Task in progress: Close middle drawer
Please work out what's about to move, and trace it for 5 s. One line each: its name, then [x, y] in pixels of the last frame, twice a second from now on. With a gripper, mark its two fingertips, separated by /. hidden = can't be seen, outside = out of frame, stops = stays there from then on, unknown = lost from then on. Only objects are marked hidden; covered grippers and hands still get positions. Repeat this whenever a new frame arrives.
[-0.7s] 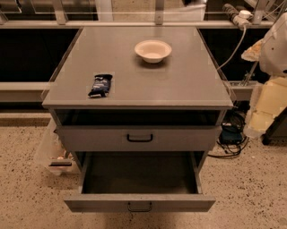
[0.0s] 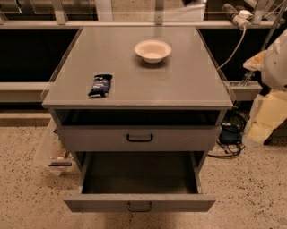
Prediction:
grey drawer with black handle: [140, 181] [140, 181] [140, 181] [140, 181] [140, 181] [140, 181] [140, 181] [140, 181] [140, 181] [140, 171] [140, 162]
robot gripper: [244, 65]/[249, 145] [229, 109]/[224, 183] [215, 157]/[203, 212] [202, 195]/[188, 227] [192, 206]/[182, 227] [188, 212]/[186, 219] [188, 212]/[188, 216] [189, 212]/[188, 215] [188, 208]/[187, 211] [188, 192]/[187, 195] [184, 182]/[183, 185]

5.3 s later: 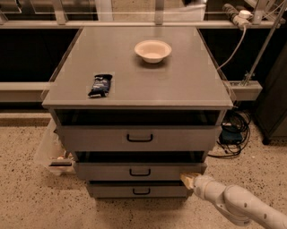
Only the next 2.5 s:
robot gripper: [182, 174]/[181, 178] [179, 171]/[178, 174] [176, 169]/[175, 172] [181, 170]/[180, 174] [190, 174]/[189, 177] [195, 176]/[194, 179]

